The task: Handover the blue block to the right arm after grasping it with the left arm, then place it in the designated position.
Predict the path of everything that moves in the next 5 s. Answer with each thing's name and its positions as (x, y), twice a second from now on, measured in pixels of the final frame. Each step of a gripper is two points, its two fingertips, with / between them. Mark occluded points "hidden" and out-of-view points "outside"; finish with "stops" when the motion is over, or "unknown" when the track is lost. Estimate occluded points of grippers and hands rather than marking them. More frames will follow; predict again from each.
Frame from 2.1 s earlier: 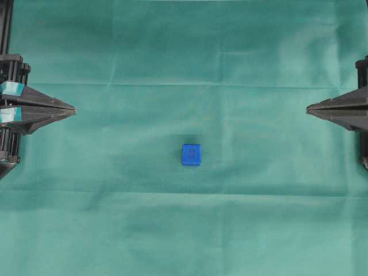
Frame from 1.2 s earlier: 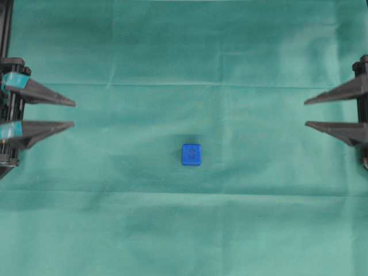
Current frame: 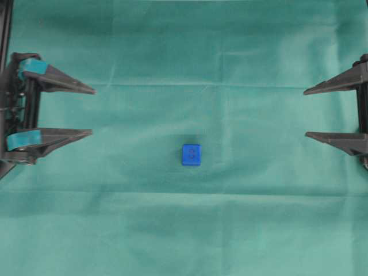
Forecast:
robot's left gripper: (103, 80)/(97, 135) (169, 81)/(165, 138) (189, 82)/(186, 139) (193, 91)/(190, 144) (197, 96)/(196, 148) (198, 96)/(196, 147) (198, 96)/(196, 147) (198, 96)/(196, 148) (200, 102)/(198, 151) (202, 118)/(200, 163) (202, 131)/(200, 171)
robot's right gripper: (313, 139)/(308, 87) (311, 139)/(306, 88) (310, 140)/(306, 88) (310, 140)/(305, 88) (306, 141)/(302, 90) (306, 141)/(302, 90) (306, 141)/(301, 90) (305, 141)/(301, 90) (304, 141)/(300, 91) (302, 142)/(298, 92) (300, 143)/(296, 93)

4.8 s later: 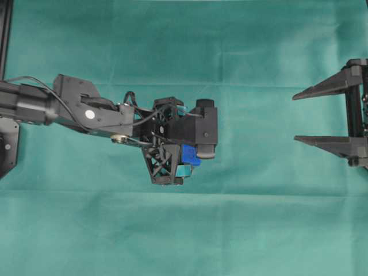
blue block: (191, 155) (191, 155) (191, 155) (191, 154) (191, 149) (196, 137) (197, 127) stops
robot's left gripper: (201, 128)/(199, 169) (200, 132)/(199, 170) (202, 135)/(201, 169) (201, 145)/(200, 162) (199, 137)/(198, 156) (209, 121)/(207, 144) (208, 112)/(207, 138) stops

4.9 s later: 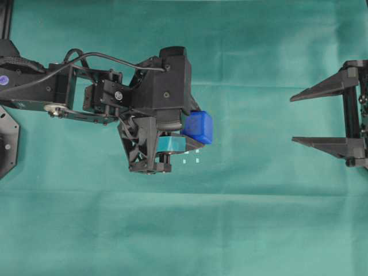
blue block: (197, 128) (183, 121) (171, 115) stops
robot's left gripper: (209, 112)/(207, 137) (196, 103)/(194, 130) (186, 101)/(184, 128) stops
robot's right gripper: (298, 143)/(294, 94) (298, 143)/(295, 92) (298, 143)/(295, 91) (293, 142)/(291, 87) (292, 138)/(296, 94) (293, 139)/(300, 106) (292, 139)/(300, 107) (293, 139)/(300, 107) (270, 139)/(271, 107) (210, 138)/(201, 105) (168, 137)/(153, 106)

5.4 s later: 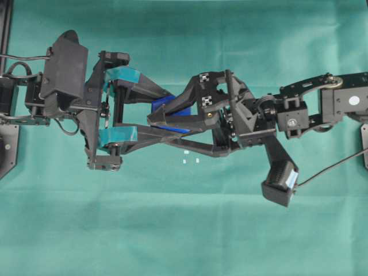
blue block: (171, 114) (170, 114) (170, 114) (170, 114) (171, 113) (193, 112) (215, 111) (223, 110) (227, 108) stops
robot's left gripper: (185, 102)/(183, 128) (184, 102)/(182, 128) (185, 101)/(182, 128) (185, 98)/(182, 134) (183, 87)/(178, 145) (160, 84)/(154, 142) stops
robot's right gripper: (167, 133)/(151, 103) (166, 126)/(154, 105) (166, 125)/(154, 104) (166, 126)/(154, 105) (166, 125)/(154, 103) (205, 121)/(198, 99) (213, 124)/(206, 97) (213, 129)/(210, 90) (217, 125)/(217, 88) stops

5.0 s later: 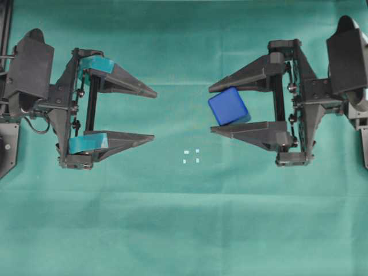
blue block: (229, 107) (229, 107) (235, 113) (241, 119) (240, 127) (227, 138) (207, 151) (187, 164) (183, 164) (182, 162) (189, 160)
robot's right gripper: (217, 124)/(217, 88) (218, 124)/(217, 88) (218, 125)/(220, 90) (228, 133)/(232, 100) (232, 137)/(237, 105) (212, 153)/(216, 123) (190, 169)/(193, 143) (179, 175)/(181, 151) (175, 174)/(177, 151) stops

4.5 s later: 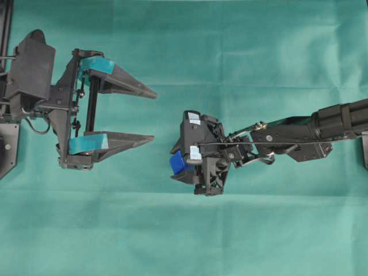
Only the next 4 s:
blue block: (182, 162) (189, 160) (196, 157) stops
robot's right gripper: (174, 174)/(176, 150) (174, 172)/(176, 148) (174, 176)/(177, 144) (176, 170)/(180, 137) (188, 151)/(194, 113) (212, 130)/(221, 86) (226, 123)/(234, 76) (230, 126)/(235, 78) (234, 133)/(237, 83)

